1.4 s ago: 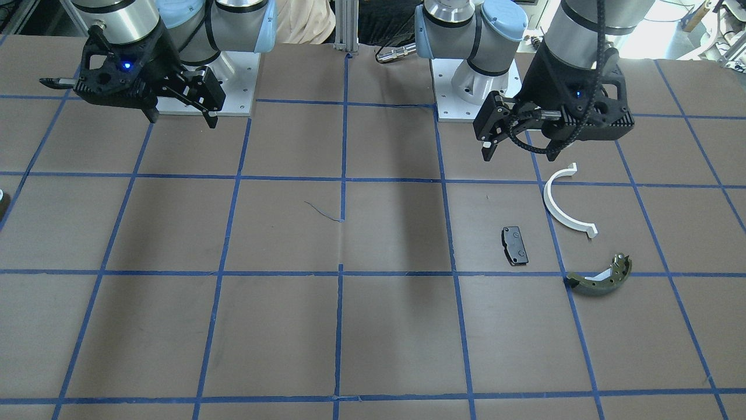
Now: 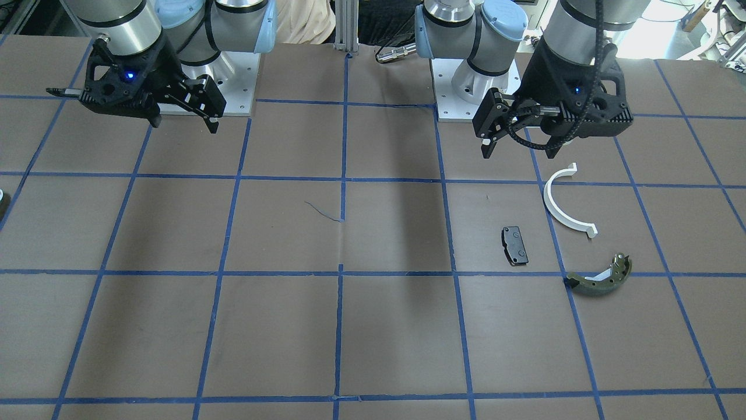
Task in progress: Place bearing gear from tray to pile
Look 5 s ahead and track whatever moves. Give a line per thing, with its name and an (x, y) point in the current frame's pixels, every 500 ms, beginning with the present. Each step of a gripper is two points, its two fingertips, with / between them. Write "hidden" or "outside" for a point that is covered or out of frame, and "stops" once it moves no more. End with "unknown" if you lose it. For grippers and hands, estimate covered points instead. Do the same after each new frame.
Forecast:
robot's right gripper: (213, 130)/(161, 125) (183, 140)/(133, 132) (110, 148)/(59, 139) (36, 168)/outside outside outside outside outside outside outside outside

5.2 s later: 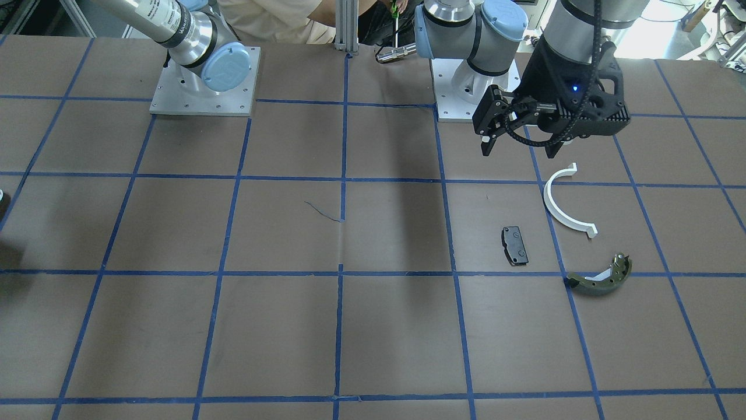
robot's left gripper: (545, 154)/(487, 152) (545, 154)/(487, 152) (545, 154)/(486, 152) (545, 154)/(486, 152) (545, 154)/(486, 152) (545, 154)/(486, 152) (545, 154)/(486, 152) (544, 156)/(486, 154) (534, 175)/(478, 173) (496, 219)/(446, 218) (424, 242)/(378, 244)
robot's right gripper: outside outside outside (50, 258)/(36, 260) (151, 257)/(137, 258) (246, 249)/(234, 250) (312, 245)/(301, 246) (341, 242)/(331, 243) (351, 244)/(321, 246) (288, 252)/(241, 256) (161, 248)/(109, 253)

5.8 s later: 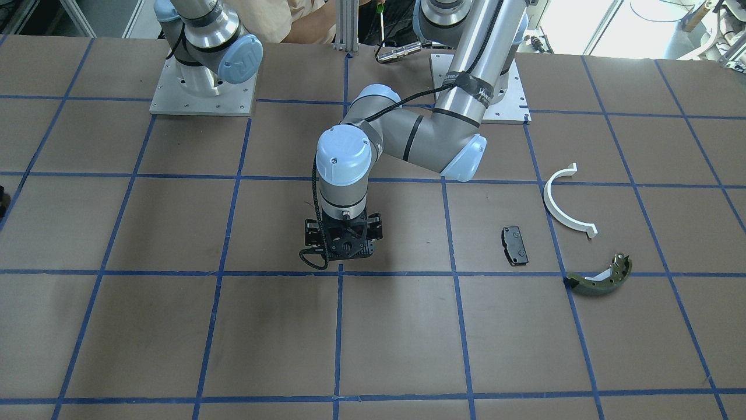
robot's left gripper: (365, 246)/(324, 251) (356, 247)/(319, 251) (351, 250)/(319, 252) (342, 252)/(329, 253) (346, 253)/(332, 254) (414, 265)/(400, 266) (489, 255)/(475, 255) (543, 241)/(530, 241) (550, 234)/(537, 234) (564, 240)/(526, 238) (550, 234)/(504, 234)
robot's right gripper: (2, 217)/outside outside outside outside outside outside outside outside outside outside outside

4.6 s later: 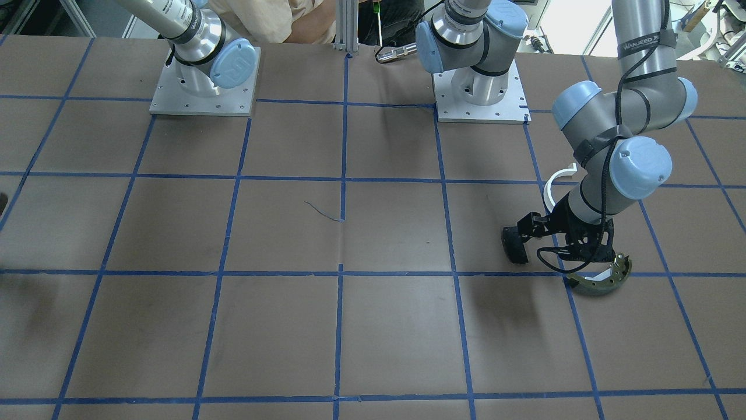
robot's left gripper: (563, 241)/(524, 239) (548, 231)/(500, 232) (500, 196)/(446, 196) (487, 174)/(431, 171) (498, 171)/(442, 171) (508, 172)/(451, 172) (509, 172)/(453, 172) (509, 176)/(453, 177) (484, 207)/(433, 212) (426, 240)/(380, 242) (382, 251)/(341, 252)
robot's right gripper: outside outside (93, 264)/(79, 264) (226, 261)/(213, 260) (308, 266)/(296, 265) (347, 256)/(336, 255) (354, 246)/(341, 245) (352, 249)/(311, 250) (274, 239)/(226, 241) (225, 175)/(172, 173) (208, 144)/(153, 140)

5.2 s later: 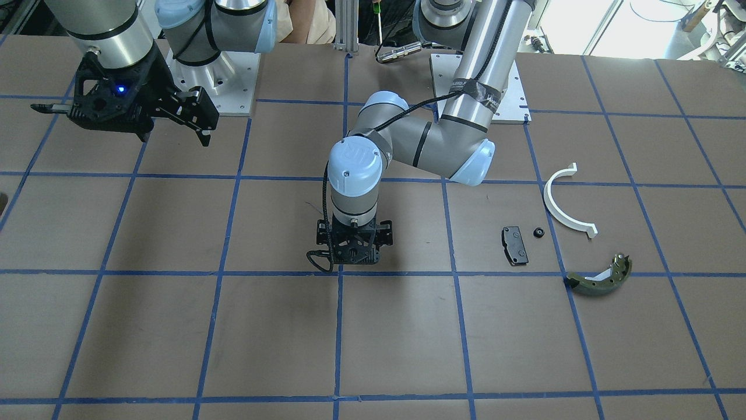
robot's left gripper: (375, 250)/(334, 250) (372, 248)/(333, 248) (362, 253)/(341, 253) (358, 255)/(348, 255) (408, 266)/(397, 266) (493, 253)/(482, 250) (537, 232)/(526, 230) (533, 220)/(523, 217) (529, 218)/(519, 216) (541, 221)/(512, 215) (564, 218)/(522, 210)

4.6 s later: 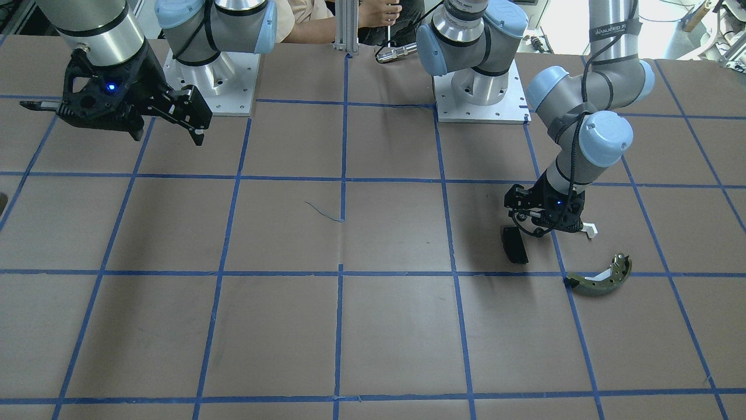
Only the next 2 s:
robot's left gripper: (544, 222)/(512, 215) (565, 217)/(523, 208) (554, 172)/(501, 170) (518, 143)/(463, 146) (514, 139)/(459, 143)

